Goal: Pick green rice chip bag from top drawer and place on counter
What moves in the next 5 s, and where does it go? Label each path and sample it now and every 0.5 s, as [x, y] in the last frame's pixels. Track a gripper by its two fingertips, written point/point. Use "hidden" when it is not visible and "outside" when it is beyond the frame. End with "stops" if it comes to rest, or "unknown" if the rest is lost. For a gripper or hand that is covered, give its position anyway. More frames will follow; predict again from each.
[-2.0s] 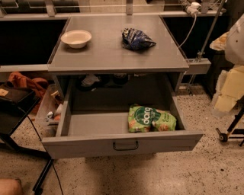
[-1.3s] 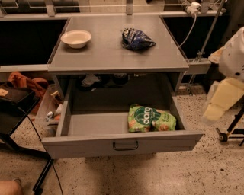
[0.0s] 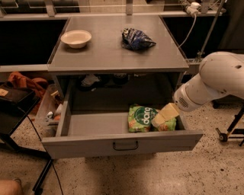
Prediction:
robot gripper with yellow fingers: [154, 124]/[175, 97] [144, 120]/[168, 95] [136, 117]/[159, 95] [130, 118]/[151, 97] [125, 125]/[146, 102] [125, 126]/[145, 104] [126, 128]/[146, 105] [132, 130]/[151, 107] [136, 130]/[154, 109] [137, 131]/[153, 112] [138, 129]/[152, 113]

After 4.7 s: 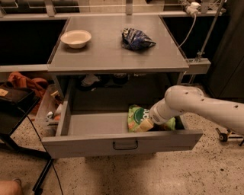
green rice chip bag: [151, 120] [151, 117] [151, 114] [149, 107] [145, 95] [140, 74] [132, 58] [124, 47] [113, 44] [105, 43] [101, 41]
robot gripper with yellow fingers: [137, 131]/[152, 113] [138, 128]/[151, 114] [140, 124]/[152, 111] [141, 116]/[151, 103] [138, 103]/[148, 89] [132, 83]/[142, 68] [125, 67]/[135, 52] [116, 56]/[126, 42] [107, 52]/[116, 39] [99, 51]/[108, 38] [94, 49]/[103, 36]

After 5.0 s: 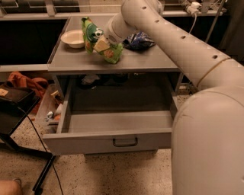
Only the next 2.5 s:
robot gripper with yellow fingers: [94, 49]/[103, 36] [90, 55]/[103, 35] [91, 59]/[105, 33] [98, 61]/[111, 32] [110, 61]/[123, 31] [123, 62]/[136, 31]

